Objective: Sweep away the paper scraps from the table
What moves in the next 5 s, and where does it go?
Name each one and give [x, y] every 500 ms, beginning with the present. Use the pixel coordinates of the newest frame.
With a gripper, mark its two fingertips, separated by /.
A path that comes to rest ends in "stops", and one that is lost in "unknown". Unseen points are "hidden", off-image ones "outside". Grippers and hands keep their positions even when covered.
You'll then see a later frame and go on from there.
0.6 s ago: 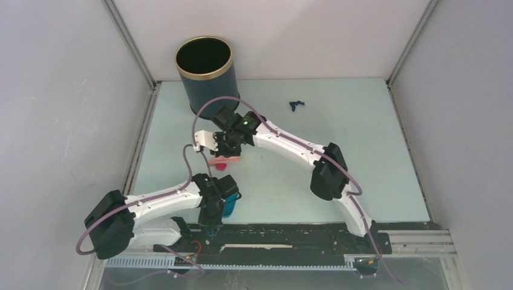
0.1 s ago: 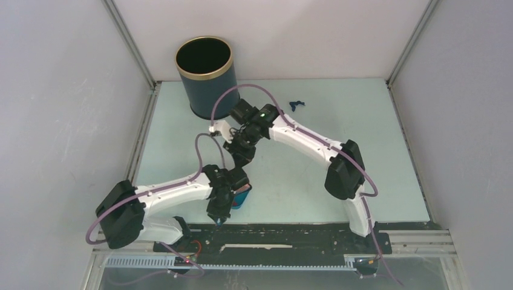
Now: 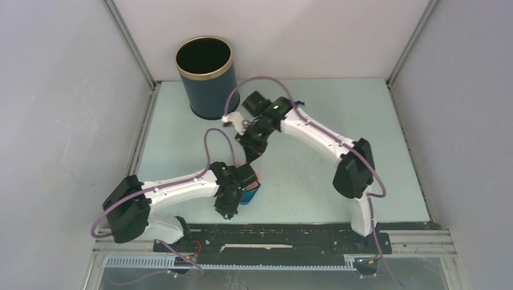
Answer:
blue dustpan: [242, 192] [266, 184] [285, 177] [282, 174] [281, 173] [282, 171] [287, 163] [296, 150] [290, 129] [285, 109] [267, 79]
pink hand brush: [249, 171] [285, 122] [313, 85] [299, 99] [284, 122] [286, 137] [304, 140] [337, 147] [335, 149] [333, 151] [333, 153]
red paper scrap: hidden hidden hidden hidden hidden hidden hidden hidden hidden [282, 102] [265, 82]
dark blue paper scrap: [297, 105] [297, 105] [296, 106] [295, 110] [292, 128] hidden [296, 157] [303, 144] [296, 125] [289, 106] [270, 78]
robot's left gripper: [226, 216]/[229, 217] [267, 191]/[270, 193] [267, 196]/[270, 197] [266, 192]/[268, 193] [264, 193]/[267, 194] [264, 192]/[266, 193] [267, 187]/[269, 188] [278, 171]/[280, 172] [278, 158]/[281, 159] [275, 138]/[277, 139] [260, 104]/[262, 104]
robot's right gripper: [249, 160]/[249, 160] [310, 101]/[310, 101] [304, 77]/[304, 76] [286, 95]/[286, 94] [282, 123]/[282, 123] [285, 137]/[285, 137] [318, 111]/[318, 111] [348, 144]/[348, 144] [345, 152]/[346, 152] stops

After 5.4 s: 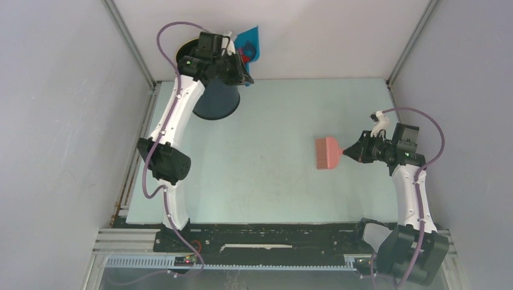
blue dustpan: [248, 50] [224, 32] [207, 23] [220, 35] [244, 67] [251, 104] [248, 141] [245, 177] [250, 179] stops
pink hand brush: [333, 153] [333, 154] [333, 154] [333, 155] [333, 155] [333, 155] [333, 155] [333, 155] [333, 155] [327, 158] [319, 163]
robot's left gripper: [250, 82]/[252, 81] [239, 52]/[239, 50] [226, 38]/[224, 36] [237, 50]/[236, 48] [258, 90]/[258, 88] [268, 141]/[269, 140] [236, 185]/[238, 185] [230, 207]/[233, 208] [238, 197]/[246, 201] [231, 185]/[242, 188] [223, 187]/[236, 190]
robot's right gripper: [345, 151]/[345, 151] [345, 152]/[345, 152] [345, 153]/[345, 153] [345, 153]/[345, 153] [345, 153]/[345, 153] [345, 153]/[346, 153] [345, 153]/[345, 153] [345, 153]/[346, 153] [345, 154]/[345, 154] [321, 152]/[322, 152] [308, 181]/[312, 161]

